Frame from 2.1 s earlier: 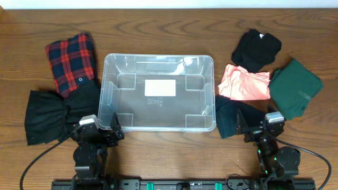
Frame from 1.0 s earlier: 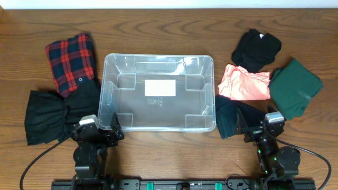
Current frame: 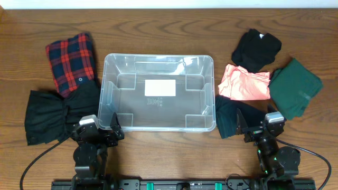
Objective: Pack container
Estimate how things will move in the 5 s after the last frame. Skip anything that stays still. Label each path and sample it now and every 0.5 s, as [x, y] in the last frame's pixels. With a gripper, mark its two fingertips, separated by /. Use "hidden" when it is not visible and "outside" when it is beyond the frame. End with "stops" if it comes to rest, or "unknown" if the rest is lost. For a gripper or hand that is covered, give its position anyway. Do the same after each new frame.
robot's left gripper: [89, 118]/[115, 113] [89, 118]/[115, 113] [90, 118]/[115, 113] [79, 100]/[108, 93] [50, 86]/[78, 71] [32, 129]/[43, 102] [28, 132]/[41, 107] [40, 142]/[46, 119] [48, 134]/[57, 113] [52, 119]/[53, 117] [48, 119]/[48, 118]

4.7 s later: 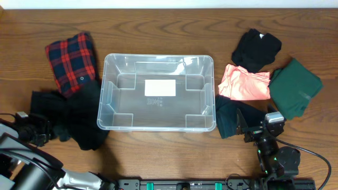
clear plastic bin: [157, 92] [165, 95] [173, 93] stops
large black bundled garment: [69, 115] [65, 102] [68, 73] [121, 73] [165, 80] [182, 80] [184, 85] [183, 88] [180, 89] [175, 92] [174, 92]
robot's left gripper: [56, 122]/[57, 120] [39, 108]/[40, 107] [54, 69]/[54, 69] [103, 57]/[103, 56] [153, 73]/[154, 72] [176, 71]/[177, 71] [166, 81]/[167, 80] [164, 88]/[173, 82] [158, 79]/[169, 77] [142, 89]/[156, 87] [112, 81]/[132, 76]

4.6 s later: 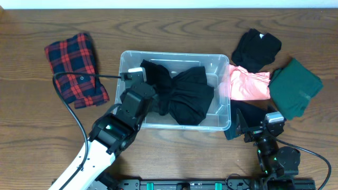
robot's left gripper: [141, 85]/[157, 84] [103, 80]/[124, 74] [46, 92]/[56, 77] [49, 89]/[54, 75] [56, 86]/[64, 73] [64, 82]/[72, 72] [64, 82]/[72, 70] [48, 91]/[57, 75] [65, 77]/[76, 66] [73, 77]/[73, 76] [63, 65]/[63, 65]

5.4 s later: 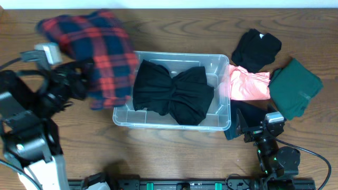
red and navy plaid shirt: [97, 55] [175, 80] [162, 91] [157, 90] [153, 90] [154, 88] [155, 87] [154, 87] [154, 90] [153, 97] [152, 97]
robot's left gripper: [94, 59]/[95, 59] [167, 76]/[167, 76] [146, 93]/[147, 93] [134, 96]/[136, 96] [124, 77]/[132, 77] [155, 90]/[162, 91] [152, 92]/[159, 93] [157, 53]/[164, 55] [166, 70]/[173, 72] [164, 66]/[172, 68] [168, 99]/[177, 102]

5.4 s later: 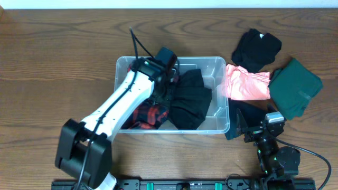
clear plastic bin: [171, 95] [170, 96] [170, 96] [169, 98] [169, 98] [167, 101] [165, 105] [164, 106] [164, 106] [158, 97] [153, 93]
large black bundled garment: [172, 97] [172, 98] [172, 98] [171, 99] [171, 100] [169, 103] [167, 107] [166, 108] [166, 108] [161, 99] [156, 96]
red and navy plaid shirt: [149, 97] [148, 97] [148, 97] [148, 98] [147, 99] [145, 102] [143, 107] [142, 108] [142, 107] [137, 98] [133, 95]
robot's left gripper: [159, 100]/[168, 102] [141, 101]/[154, 105] [146, 120]/[157, 123] [141, 122]/[152, 126] [158, 63]/[172, 68] [165, 80]/[176, 84] [160, 79]/[171, 83] [148, 89]/[161, 93] [147, 105]/[162, 108] [139, 90]/[154, 94] [136, 91]/[151, 90]

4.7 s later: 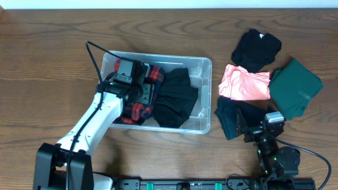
clear plastic bin: [155, 92] [152, 94] [148, 96] stops
large black bundled garment: [158, 95] [155, 96] [152, 97] stops
red and navy plaid shirt: [135, 93] [131, 96] [126, 99] stops
green folded garment: [295, 89] [295, 89] [295, 89] [295, 89] [295, 89] [295, 89] [295, 89] [295, 89] [295, 89] [293, 87] [292, 80]
robot's left gripper: [138, 90]/[153, 92] [134, 92]/[150, 90] [119, 83]/[144, 83] [97, 78]/[130, 78] [94, 80]/[128, 80] [83, 82]/[119, 83] stops
robot's right gripper: [238, 109]/[266, 105] [238, 109]/[266, 105] [238, 109]/[266, 105] [238, 109]/[266, 104] [230, 112]/[253, 102] [236, 105]/[262, 102] [243, 85]/[266, 92] [313, 77]/[325, 98] [308, 90]/[317, 110] [302, 84]/[308, 97] [299, 88]/[299, 88]

